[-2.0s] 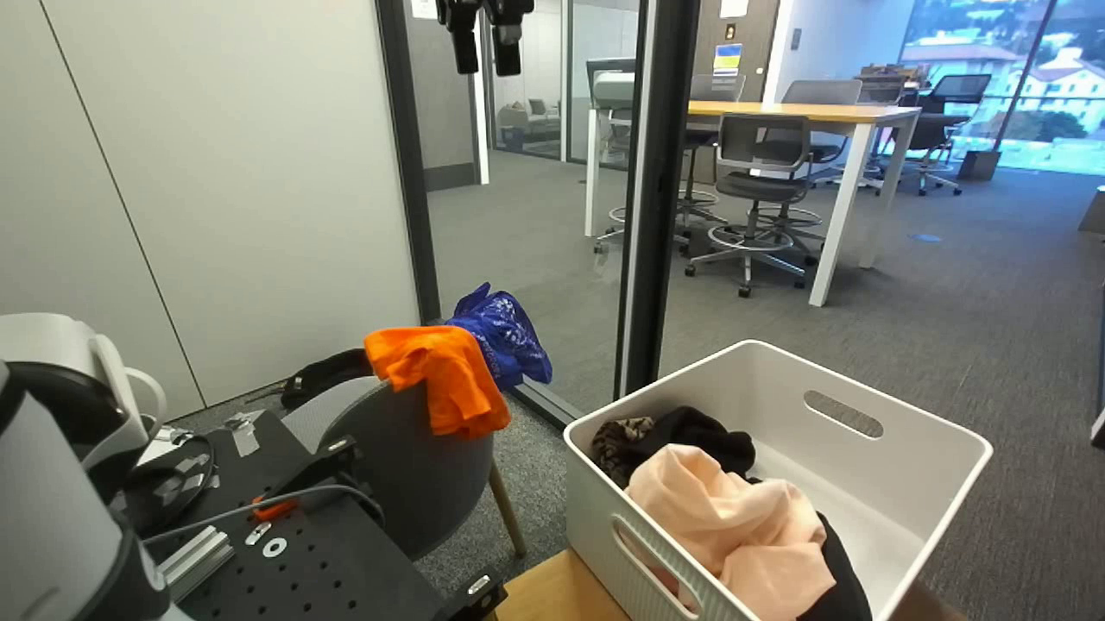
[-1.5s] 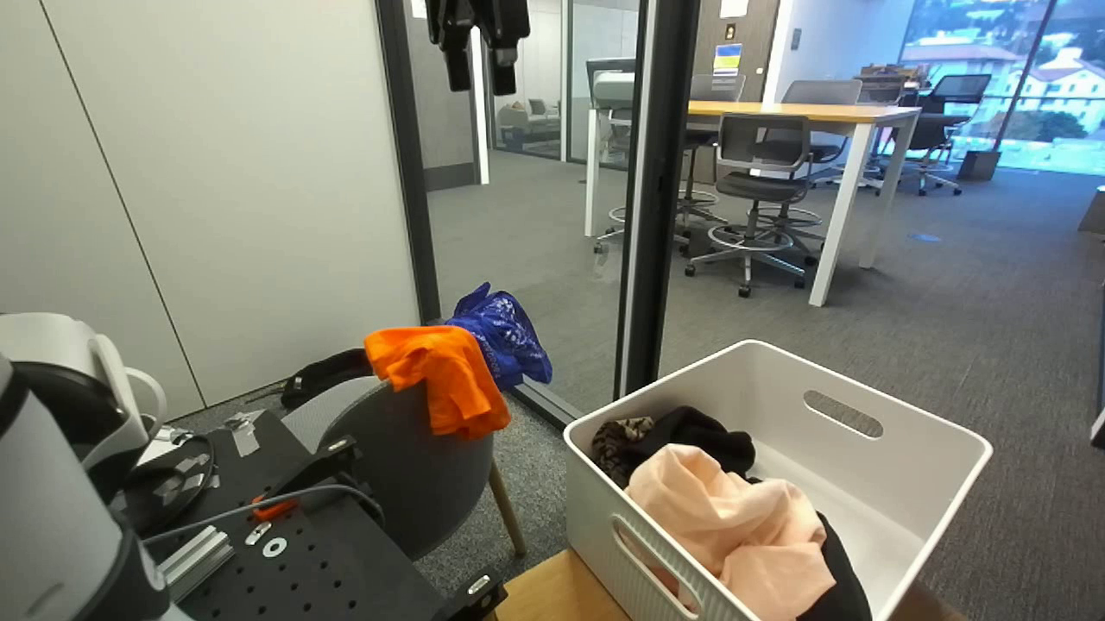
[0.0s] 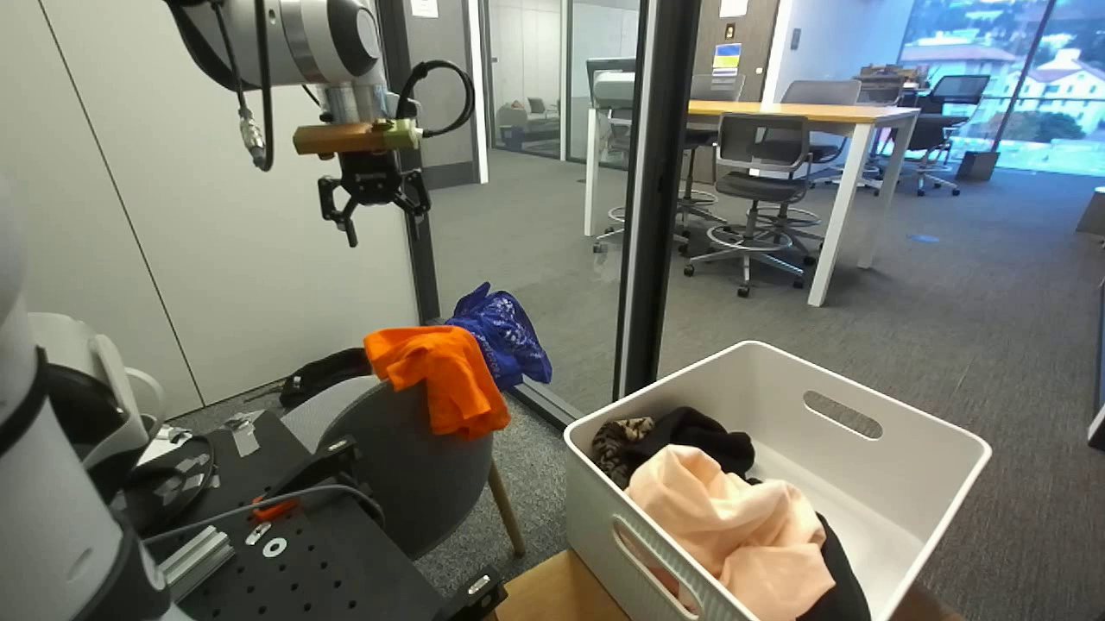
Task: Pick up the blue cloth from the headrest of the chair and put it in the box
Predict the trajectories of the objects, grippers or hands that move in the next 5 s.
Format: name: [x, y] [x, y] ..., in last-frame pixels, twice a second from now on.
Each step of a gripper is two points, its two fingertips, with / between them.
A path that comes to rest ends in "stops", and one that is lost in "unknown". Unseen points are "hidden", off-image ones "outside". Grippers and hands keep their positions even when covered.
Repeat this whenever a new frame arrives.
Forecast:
gripper: [415, 239]/[358, 246] [410, 290]/[357, 303] [428, 310]/[385, 328] [456, 320]/[417, 340] [465, 326]/[429, 349] [468, 330]/[436, 355] [469, 331]/[437, 356] [469, 331]/[437, 357] [468, 335]/[441, 357] [461, 346]/[452, 354] [457, 349]/[455, 351]

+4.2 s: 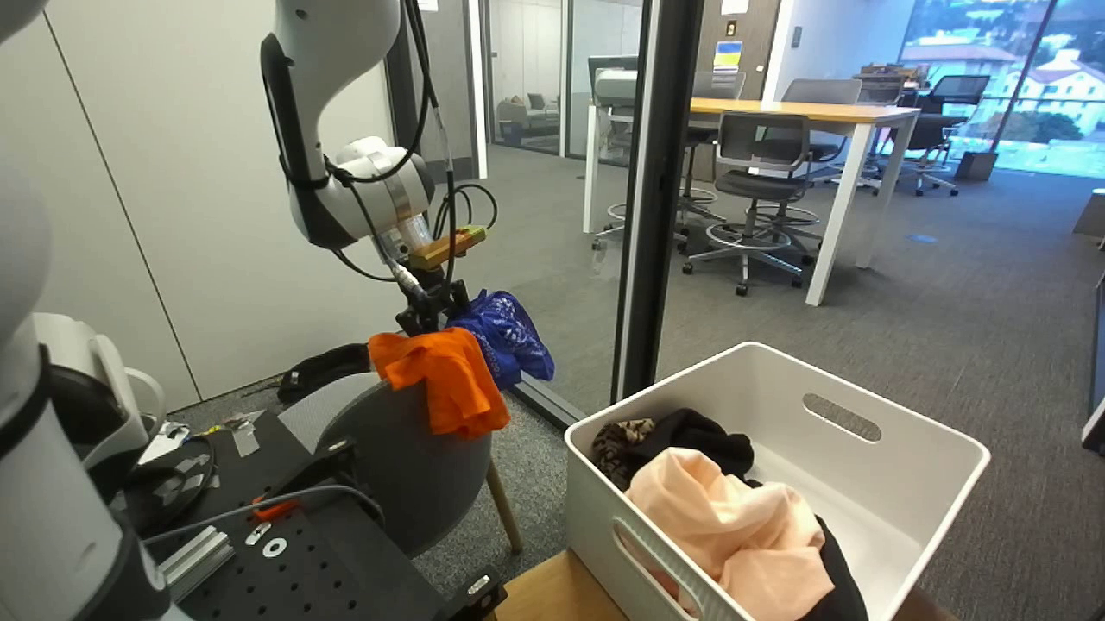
blue bandana cloth: [502, 336] [502, 337] [502, 339] [501, 336] [538, 304] [635, 271] [748, 252] [765, 310] [783, 368] [797, 414] [805, 433]
gripper: [465, 340]/[445, 357] [457, 349]/[455, 351] [458, 349]/[456, 350] [473, 328]/[472, 329] [525, 272]/[524, 273] [613, 225]/[612, 227] [728, 188]/[726, 191] [784, 238]/[780, 241] [787, 305]/[782, 307] [811, 358]/[807, 359] [818, 385]/[813, 386]

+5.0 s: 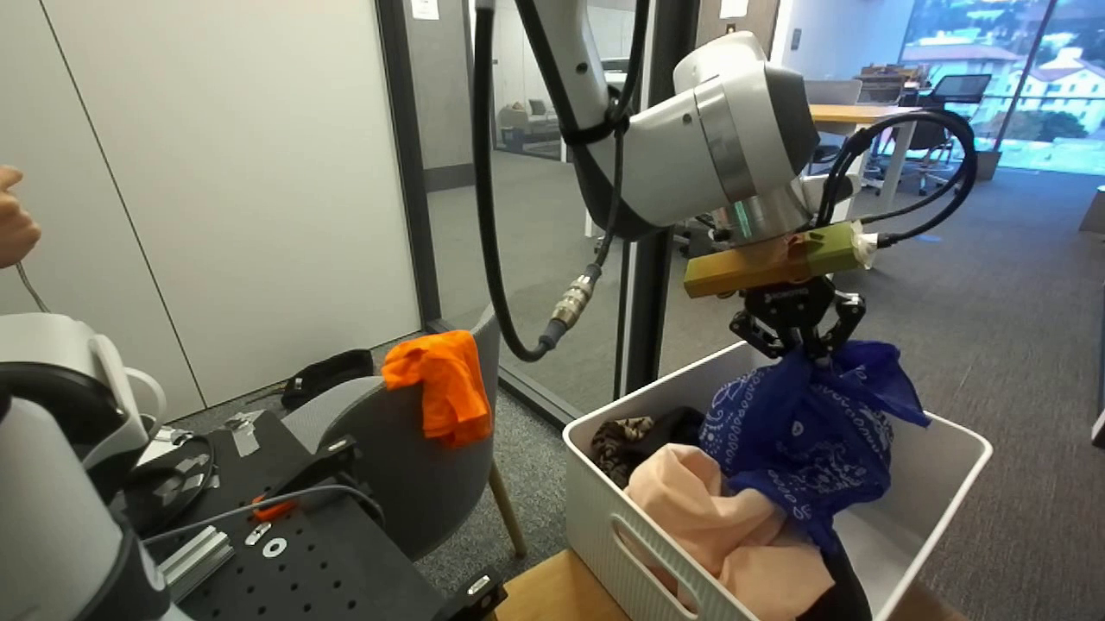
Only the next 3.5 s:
blue bandana cloth: [805, 433] [831, 467] [841, 479] stops
gripper: [818, 385]/[813, 386] [826, 392]/[789, 392] [800, 397]/[723, 382] [741, 348]/[662, 332] [662, 262]/[584, 245] [563, 122]/[485, 115] [459, 90]/[396, 86] [436, 108]/[382, 102]

